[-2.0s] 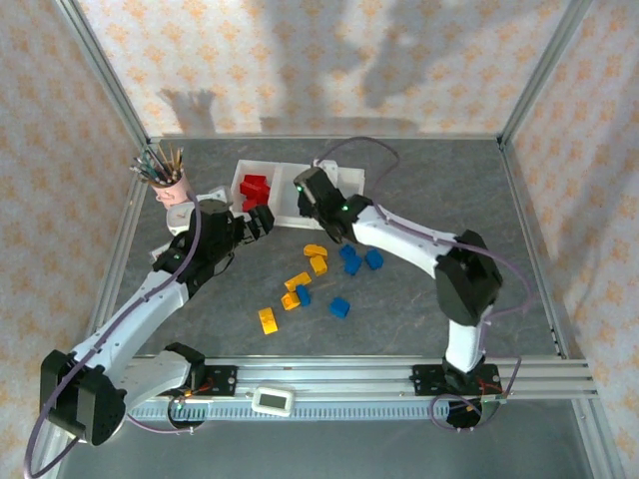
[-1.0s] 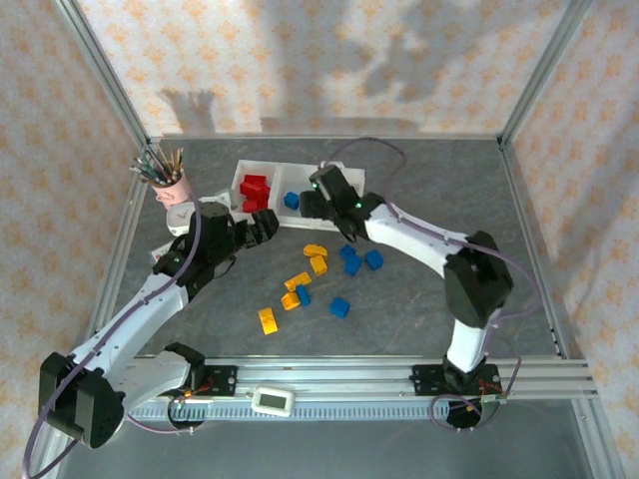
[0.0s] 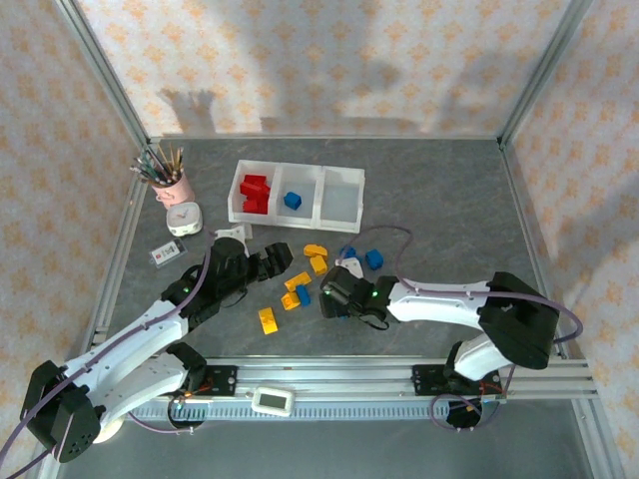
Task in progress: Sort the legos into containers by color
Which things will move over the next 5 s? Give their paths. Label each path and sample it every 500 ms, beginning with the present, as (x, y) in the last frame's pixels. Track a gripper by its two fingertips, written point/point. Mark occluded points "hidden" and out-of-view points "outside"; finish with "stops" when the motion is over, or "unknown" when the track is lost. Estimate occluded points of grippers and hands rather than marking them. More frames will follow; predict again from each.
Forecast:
blue lego brick: (339, 307) (342, 307) hidden hidden hidden hidden (308, 194) stops
robot's left gripper: (257, 252)/(285, 242) (256, 253)/(284, 242) (254, 252)/(282, 241) (247, 245)/(277, 234) (224, 229)/(254, 214) (230, 227)/(260, 213) (233, 233)/(262, 221) (246, 260)/(275, 248) (241, 258)/(270, 246) stops
robot's right gripper: (322, 296)/(351, 290) (331, 293)/(355, 288) (332, 299)/(344, 295) (310, 248)/(321, 246) (296, 177)/(306, 177) (291, 172)/(311, 171) (293, 227)/(319, 222) (293, 281)/(317, 275) (292, 285)/(310, 281) (295, 287)/(307, 284) (297, 271)/(305, 270)

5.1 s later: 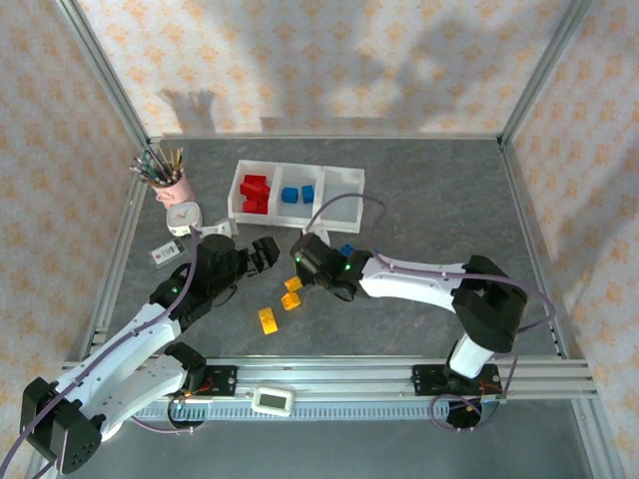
robot's left gripper: (239, 248)/(269, 236) (229, 230)/(260, 216) (230, 227)/(261, 214) (236, 226)/(266, 214) (259, 236)/(289, 228) (264, 241)/(293, 231) (262, 242)/(291, 231) (262, 243)/(290, 232) (260, 242)/(289, 231) (257, 242)/(286, 230) (236, 237)/(264, 222)
robot's right gripper: (297, 257)/(304, 255) (297, 185)/(304, 185) (288, 175)/(303, 173) (313, 186)/(335, 184) (332, 231)/(355, 230) (333, 246)/(357, 243) (328, 258)/(348, 254) (330, 265)/(347, 261) (335, 265)/(347, 262) (316, 229)/(329, 227) (297, 186)/(310, 185)

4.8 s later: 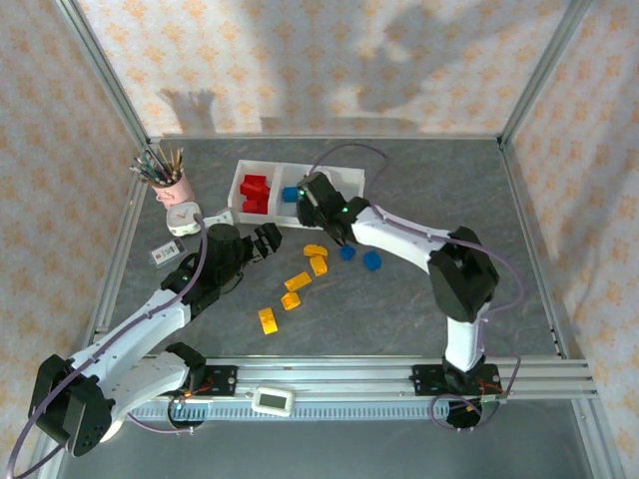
blue lego brick: (371, 260) (371, 260) (371, 260) (371, 260) hidden hidden hidden (370, 263) hidden (301, 200) (303, 201)
robot's left gripper: (242, 237)/(270, 222) (234, 238)/(263, 222) (237, 237)/(265, 222) (254, 239)/(282, 228) (275, 242)/(302, 232) (275, 242)/(303, 231) (274, 242)/(302, 231) (273, 240)/(302, 229) (260, 228)/(290, 217) (237, 222)/(266, 208) (238, 223)/(268, 209)
robot's right gripper: (301, 200)/(314, 198) (289, 175)/(303, 173) (287, 165)/(311, 162) (332, 198)/(363, 197) (359, 243)/(391, 246) (361, 254)/(385, 255) (362, 247)/(375, 248) (363, 245)/(373, 245) (327, 193)/(338, 193) (290, 168)/(300, 168) (291, 171)/(314, 170)

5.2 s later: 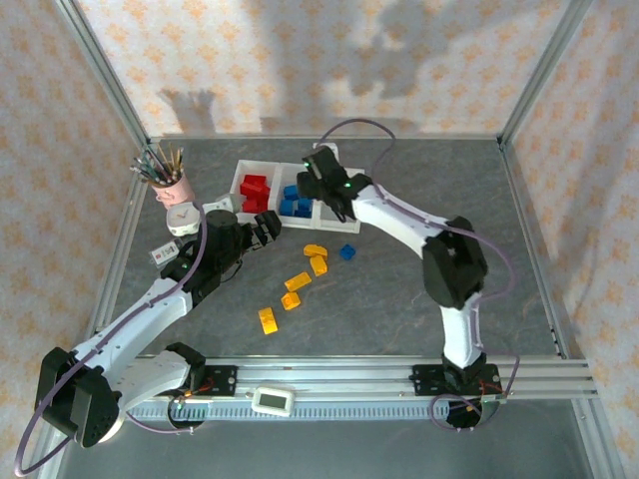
small blue lego brick: (346, 252) (346, 252) hidden hidden hidden hidden hidden hidden hidden (295, 198) (295, 198)
robot's left gripper: (240, 223)/(269, 210) (260, 232)/(289, 221) (272, 239)/(301, 229) (272, 239)/(301, 228) (271, 238)/(300, 228) (270, 235)/(300, 226) (243, 222)/(272, 208) (234, 222)/(262, 207) (236, 225)/(265, 211) (256, 239)/(285, 229) (257, 242)/(285, 231)
robot's right gripper: (302, 173)/(327, 172) (338, 220)/(365, 219) (344, 248)/(369, 245) (340, 243)/(357, 240) (343, 242)/(352, 240) (342, 235)/(351, 233) (305, 185)/(314, 185) (284, 175)/(301, 174) (298, 194)/(321, 190) (316, 243)/(341, 240) (309, 256)/(333, 252)

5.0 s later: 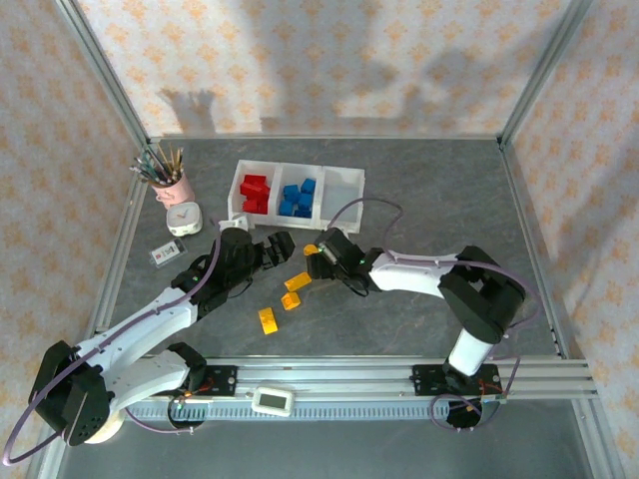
curved yellow lego brick: (316, 250) (316, 250) (316, 250) (316, 250) (316, 250) (316, 250) (315, 250) (314, 249) (314, 247) (317, 240) (321, 234)
robot's left gripper: (257, 242)/(285, 231) (256, 242)/(284, 230) (256, 243)/(285, 231) (262, 229)/(292, 218) (258, 218)/(288, 206) (256, 214)/(285, 202) (253, 231)/(282, 218) (251, 234)/(279, 221) stops
robot's right gripper: (309, 256)/(333, 252) (309, 258)/(325, 255) (314, 256)/(324, 254) (330, 212)/(340, 212) (333, 183)/(346, 184) (333, 190)/(354, 190) (327, 237)/(351, 233) (316, 253)/(338, 246) (308, 242)/(324, 237) (313, 241)/(318, 238) (319, 230)/(325, 228)

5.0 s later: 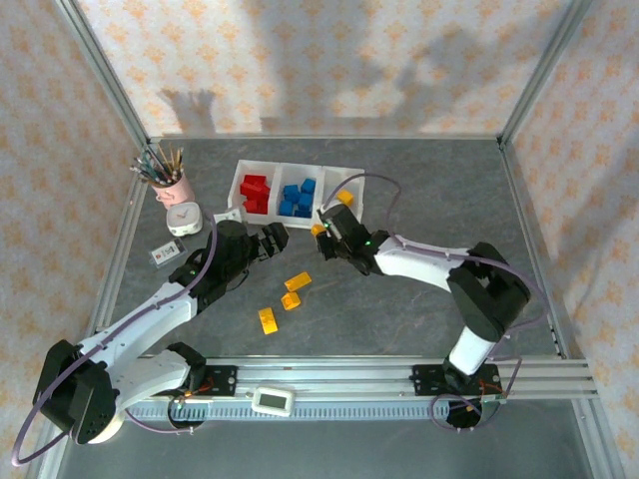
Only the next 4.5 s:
curved yellow lego brick: (321, 234) hidden hidden (332, 200) stops
robot's left gripper: (249, 235)/(278, 222) (257, 221)/(286, 209) (257, 216)/(286, 203) (251, 215)/(280, 202) (233, 230)/(262, 216) (225, 240)/(255, 225) (216, 242)/(246, 226) (201, 248)/(230, 229) stops
robot's right gripper: (319, 231)/(324, 229) (334, 188)/(340, 187) (329, 179)/(342, 179) (327, 199)/(347, 199) (285, 252)/(310, 252) (281, 275)/(307, 275) (266, 266)/(291, 266) (272, 271)/(294, 269) (278, 273)/(293, 271) (278, 269)/(287, 268)

